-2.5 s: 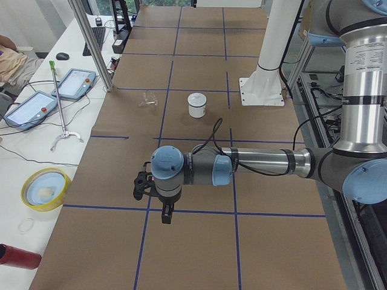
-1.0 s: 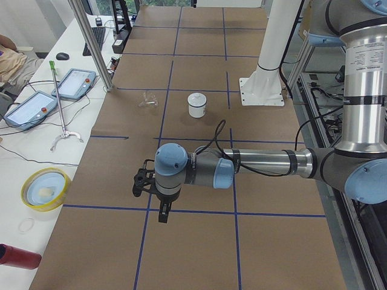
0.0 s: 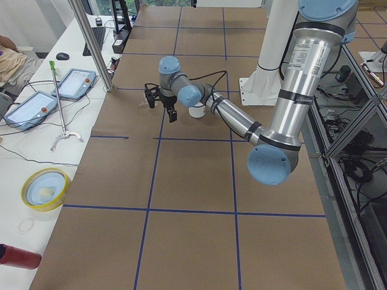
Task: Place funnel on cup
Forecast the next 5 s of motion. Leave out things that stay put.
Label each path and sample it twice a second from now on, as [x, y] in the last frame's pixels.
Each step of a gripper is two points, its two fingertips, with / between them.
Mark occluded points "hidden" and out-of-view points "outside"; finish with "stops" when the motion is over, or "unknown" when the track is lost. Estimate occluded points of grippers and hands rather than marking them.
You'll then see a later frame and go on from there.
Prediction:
white round lid: [197, 99] [197, 99] [197, 99] [197, 99] [200, 102] [203, 106] [207, 111] [210, 122] [212, 127] stops
robot's left gripper: [172, 121]/[167, 108] [189, 102]/[181, 92] [198, 99]/[191, 90] [200, 100]/[194, 93] [199, 97]/[196, 93] [199, 90]/[196, 86] [211, 111]/[208, 107] [214, 122]/[211, 118] [213, 127]/[210, 123] [214, 126]/[208, 118] [205, 111]/[195, 100]

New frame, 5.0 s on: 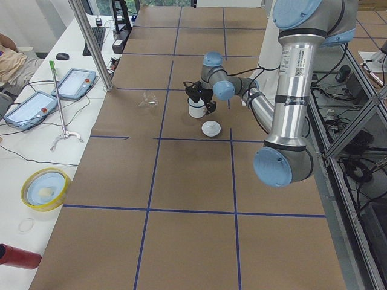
clear funnel: [149, 100] [149, 100] [149, 100] [149, 100] [149, 100] [149, 100] [149, 99] [150, 99] [158, 86] [170, 83] [183, 85]
robot's left gripper: [207, 113]/[197, 102] [188, 94]/[176, 84] [168, 89]/[155, 81] [150, 93]/[137, 85] [149, 96]/[136, 88] [148, 97]/[137, 89] [148, 98]/[139, 92] [144, 94]/[143, 93] [148, 79]/[147, 78] [170, 77]/[169, 77] [181, 80]/[181, 79]

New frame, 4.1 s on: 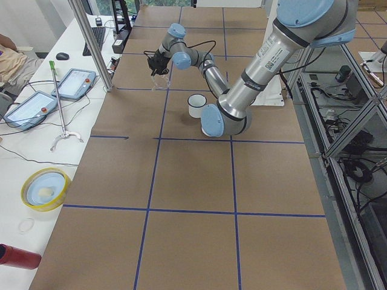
clear funnel: [160, 82] [173, 84] [187, 86] [195, 87] [197, 91] [198, 95] [197, 97] stops
robot's left gripper: [153, 77]/[152, 76] [175, 78]/[174, 78] [183, 81]/[182, 81] [189, 83]/[189, 83] [192, 86]/[191, 86] [193, 92]/[192, 92] [194, 94]/[194, 94] [194, 95]/[193, 95] [196, 97]/[191, 93] [189, 95]/[182, 85] [167, 112]/[165, 99]

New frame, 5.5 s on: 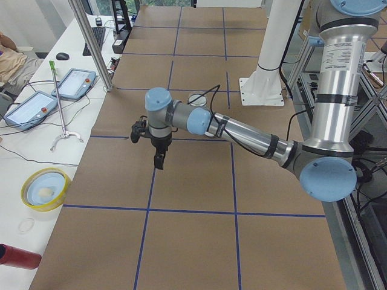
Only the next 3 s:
robot's left gripper: [161, 168]/[165, 151] [176, 214]/[182, 192] [179, 216]/[185, 194] [180, 215]/[186, 193] [173, 215]/[178, 192] [170, 216]/[175, 193] [173, 214]/[177, 191]

